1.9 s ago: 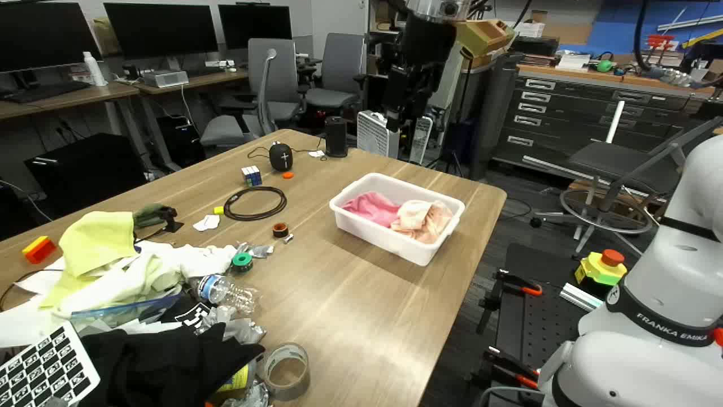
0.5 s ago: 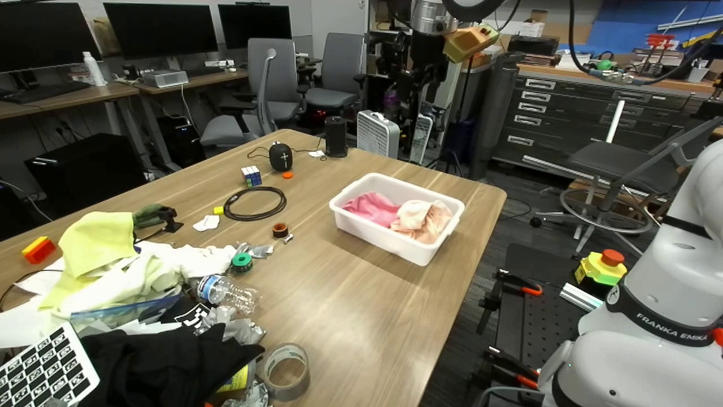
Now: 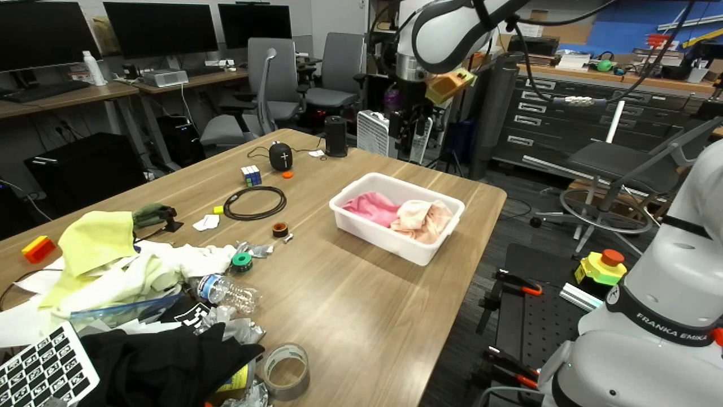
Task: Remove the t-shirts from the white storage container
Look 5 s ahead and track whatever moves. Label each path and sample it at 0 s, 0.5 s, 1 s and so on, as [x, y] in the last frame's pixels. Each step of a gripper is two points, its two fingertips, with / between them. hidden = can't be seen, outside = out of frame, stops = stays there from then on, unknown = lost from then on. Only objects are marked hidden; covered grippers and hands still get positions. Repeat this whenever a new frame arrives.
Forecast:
peach t-shirt: [421, 222] [421, 222] [421, 222] [421, 222] [421, 222] [421, 223] [419, 225] [416, 219] [406, 199] [398, 156] [396, 128]
gripper: [419, 134]/[400, 148] [423, 165]/[407, 179] [422, 178]/[406, 191] [424, 191]/[407, 203] [429, 203]/[412, 214] [430, 219]/[413, 231] [422, 225]/[413, 231] [413, 218]/[411, 219] [406, 184]/[404, 185] [403, 131]/[400, 133] [404, 94]/[401, 96]

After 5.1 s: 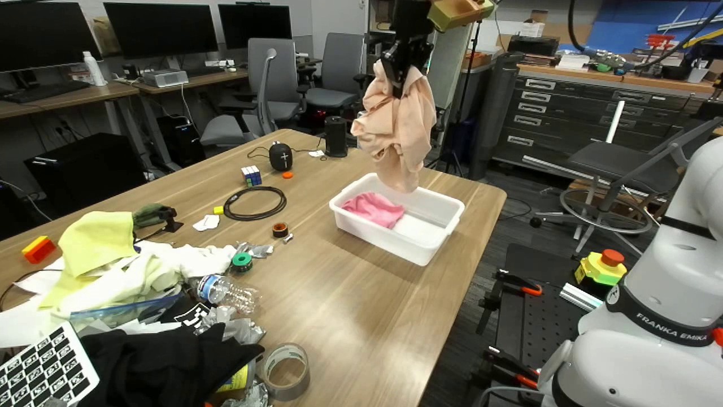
peach t-shirt: [395, 124] [356, 138] [334, 152] [328, 202] [328, 277] [328, 287] stops
gripper: [402, 93]/[398, 95] [364, 100]/[361, 103] [334, 111]/[332, 115] [336, 106]/[328, 124] [349, 94]/[336, 122] [383, 80]/[366, 100] [401, 82]/[384, 99] [400, 108]/[385, 125] [399, 131]/[386, 147] [389, 142]/[376, 157] [382, 158]/[369, 173]

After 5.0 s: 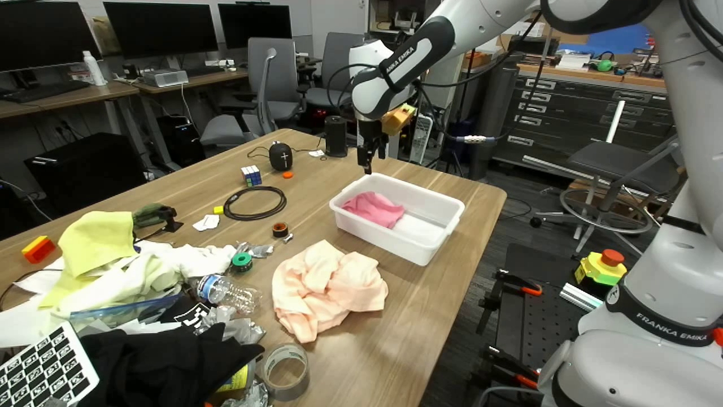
pink t-shirt: [373, 210] [373, 210] [373, 210] [373, 211] [376, 212] [378, 213] [375, 207] [371, 198] [367, 190] [354, 169] [340, 147]
gripper: [382, 158]/[369, 173] [380, 178]/[368, 192] [381, 181]/[369, 196] [380, 193]/[368, 207] [381, 207]/[368, 221] [380, 208]/[368, 220] [373, 214]/[369, 218] [370, 212]/[368, 212] [370, 181]/[368, 182] [371, 142]/[370, 143] [349, 126]/[347, 128]

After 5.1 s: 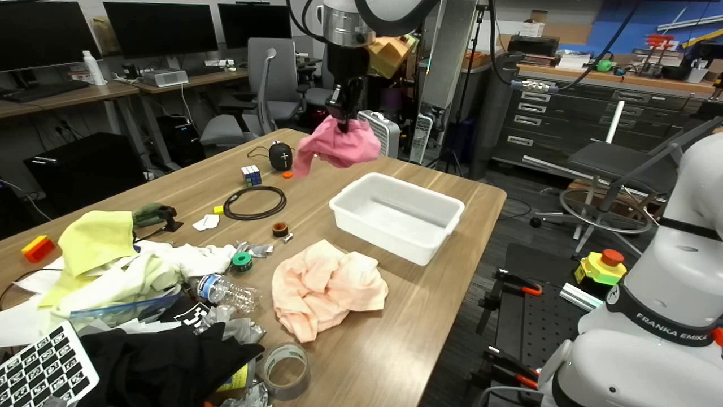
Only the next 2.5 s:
pink t-shirt: [338, 144] [327, 191] [316, 238] [306, 282] stops
gripper: [344, 128]/[342, 130] [315, 145]/[314, 147] [315, 138]/[309, 154] [348, 117]/[336, 144] [402, 112]/[386, 137] [432, 121]/[411, 142]

